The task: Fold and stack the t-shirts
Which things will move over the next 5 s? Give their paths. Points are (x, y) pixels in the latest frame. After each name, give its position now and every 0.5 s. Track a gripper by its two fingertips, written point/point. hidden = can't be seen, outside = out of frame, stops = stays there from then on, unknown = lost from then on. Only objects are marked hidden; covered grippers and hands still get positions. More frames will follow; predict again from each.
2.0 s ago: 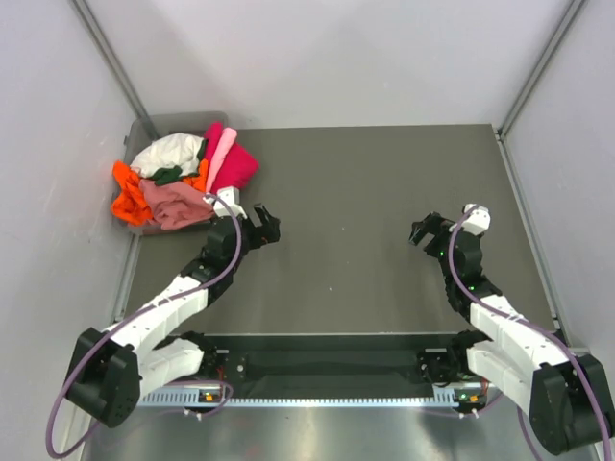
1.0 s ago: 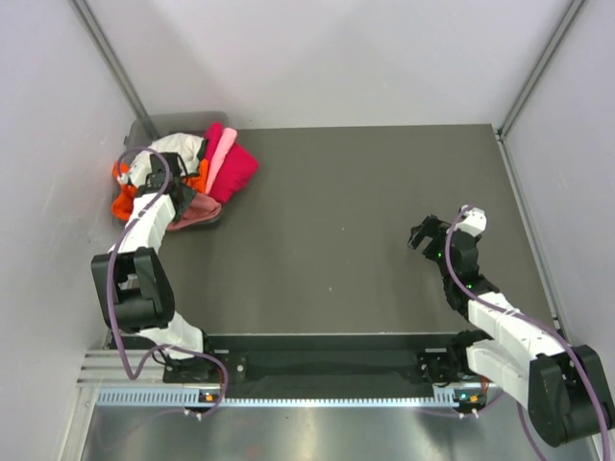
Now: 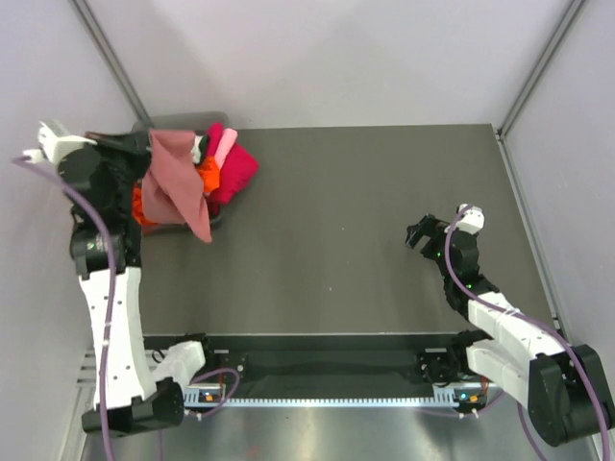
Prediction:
salmon pink t-shirt: (175, 181) (258, 197) (393, 165) (383, 199) (347, 245) (333, 262) (333, 262) (338, 262) (349, 260) (350, 258) (354, 259)
robot's left gripper: (145, 130)/(145, 130) (253, 92)/(253, 92) (375, 120)/(375, 120) (280, 204)/(303, 185) (275, 212)/(303, 205) (279, 227)/(306, 228) (277, 221)/(304, 222) (278, 221)/(305, 222) (334, 242)/(360, 255) (377, 271)/(399, 284) (382, 288)/(382, 288)
robot's right gripper: (411, 226)/(440, 236) (412, 226)/(441, 236) (427, 230)/(456, 244) (430, 225)/(460, 239) (412, 236)/(427, 240) (413, 240)/(419, 242) (411, 248)/(419, 250) (407, 245)/(407, 245) (429, 234)/(429, 234) (433, 237)/(433, 237) (435, 239)/(435, 239)

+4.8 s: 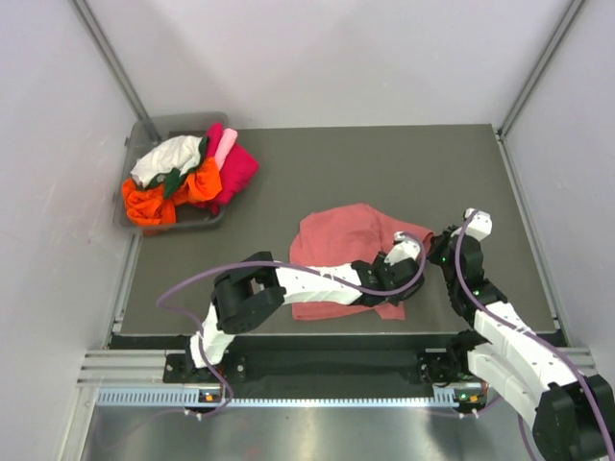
salmon pink t-shirt: (353, 259) (356, 258) (333, 228) (344, 222) (351, 233) (350, 257) (349, 220) (351, 215) (345, 237) (342, 240) (341, 240)
robot's left gripper: (379, 281)/(394, 290) (358, 272)/(358, 272) (227, 178)/(227, 178) (165, 139)/(165, 139) (152, 148)/(152, 148) (230, 178)/(230, 178) (217, 163)/(217, 163) (213, 125)/(213, 125) (242, 180)/(271, 167) (223, 228)/(252, 213) (230, 254)/(256, 237)
robot's right gripper: (435, 238)/(435, 238) (436, 241)/(436, 241) (440, 199)/(440, 199) (512, 157)/(512, 157) (577, 174)/(577, 174) (471, 179)/(471, 179) (483, 175)/(483, 175) (527, 154)/(527, 154) (441, 153)/(474, 169) (422, 249)/(451, 264) (404, 274)/(434, 287)

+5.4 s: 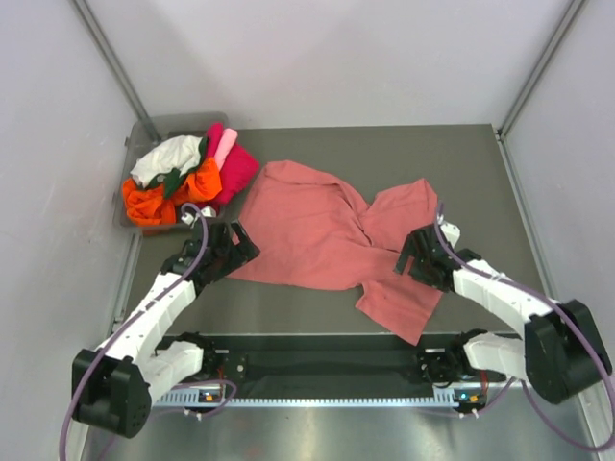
salmon pink t-shirt: (341, 240) (332, 226) (328, 224) (328, 224) (328, 224) (328, 224) stops
robot's left gripper: (232, 267)/(258, 251) (240, 270)/(265, 254) (235, 265)/(261, 250) (222, 265)/(246, 249) (211, 265)/(234, 247) (209, 268)/(233, 250) (221, 276)/(244, 261) (224, 280)/(245, 268) (232, 270)/(232, 269) (230, 266)/(231, 265) (230, 265)/(231, 264)
robot's right gripper: (400, 269)/(431, 281) (360, 216)/(390, 223) (386, 234)/(418, 241) (409, 277)/(430, 284) (413, 271)/(426, 276) (423, 270)/(423, 270) (446, 254)/(446, 254) (437, 256)/(437, 256) (430, 253)/(430, 253) (435, 270)/(435, 270) (438, 275)/(438, 275)

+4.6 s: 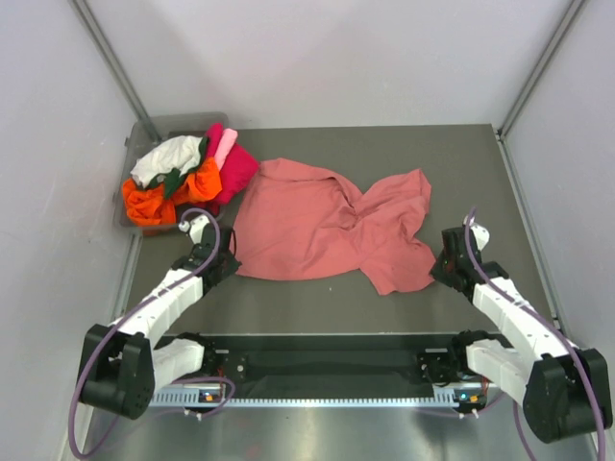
salmon pink t-shirt: (332, 226) (334, 222) (348, 191) (365, 213) (346, 284) (345, 208) (346, 148) (364, 175) (382, 196) (380, 204) (379, 123)
robot's left gripper: (230, 266)/(230, 265) (232, 264)/(233, 263) (229, 155)/(230, 155) (103, 148)/(103, 147) (203, 120)/(204, 119) (194, 30)/(195, 29) (251, 145)/(251, 144) (248, 169)/(249, 168) (197, 119)/(197, 118) (226, 89)/(226, 89) (216, 17)/(216, 17)
robot's right gripper: (438, 272)/(438, 272) (433, 268)/(433, 268) (451, 146)/(451, 146) outside (540, 118)/(540, 118) (524, 2)/(524, 2) (463, 137)/(463, 137) (481, 172)/(481, 172) (592, 154)/(592, 154) (566, 54)/(566, 54) outside

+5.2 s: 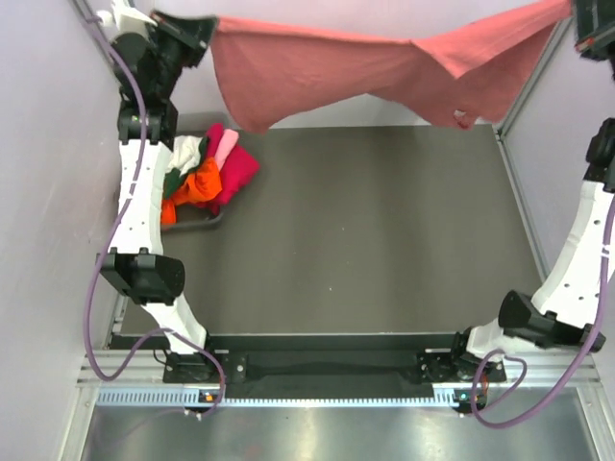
salmon pink t-shirt: (382, 69) (368, 151) (359, 183) (353, 196) (352, 198) (352, 196) (352, 194) stops
robot's left gripper: (213, 20)/(213, 19) (248, 162)/(248, 162) (239, 213)/(240, 213) (231, 241)/(232, 240) (234, 228)/(235, 227) (240, 214)/(241, 214) (244, 207)/(245, 206) (247, 200)/(247, 200) stops
robot's right gripper: outside (483, 164)/(483, 164) (482, 218)/(482, 218) (477, 235)/(477, 235) (469, 234)/(469, 234) (465, 224)/(465, 224) (467, 208)/(467, 208) (457, 190)/(457, 190) (459, 182)/(459, 182) (455, 178)/(455, 178) (448, 172)/(448, 172)

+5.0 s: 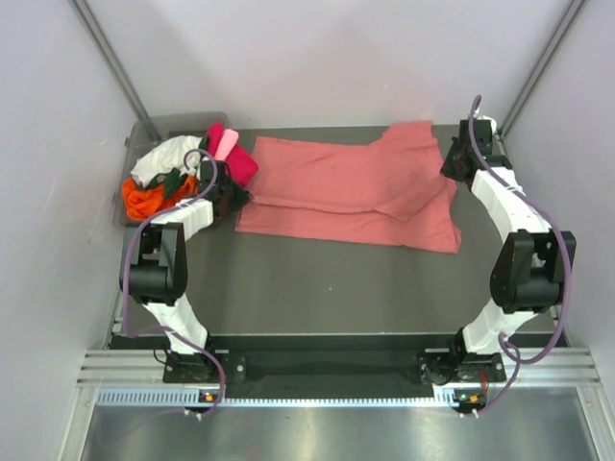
salmon pink t-shirt: (352, 189) (352, 189) (352, 189) (352, 189) (355, 191) (362, 193) (362, 193) (363, 191) (363, 188) (363, 189) (358, 211)
robot's left gripper: (250, 197)/(250, 197) (250, 197)/(260, 187) (243, 204)/(256, 193) (246, 232)/(258, 221) (241, 230)/(252, 220) (251, 237)/(260, 229) (250, 245)/(258, 236) (254, 235)/(254, 235) (250, 228)/(250, 228) (239, 231)/(239, 231) (236, 256)/(236, 256)
robot's right gripper: (448, 171)/(448, 171) (438, 173)/(456, 179) (449, 214)/(464, 226) (440, 248)/(448, 259) (447, 246)/(448, 246) (466, 244)/(466, 244) (465, 244)/(465, 244) (467, 242)/(467, 242) (470, 226)/(470, 226) (478, 231)/(478, 231) (476, 266)/(477, 267)

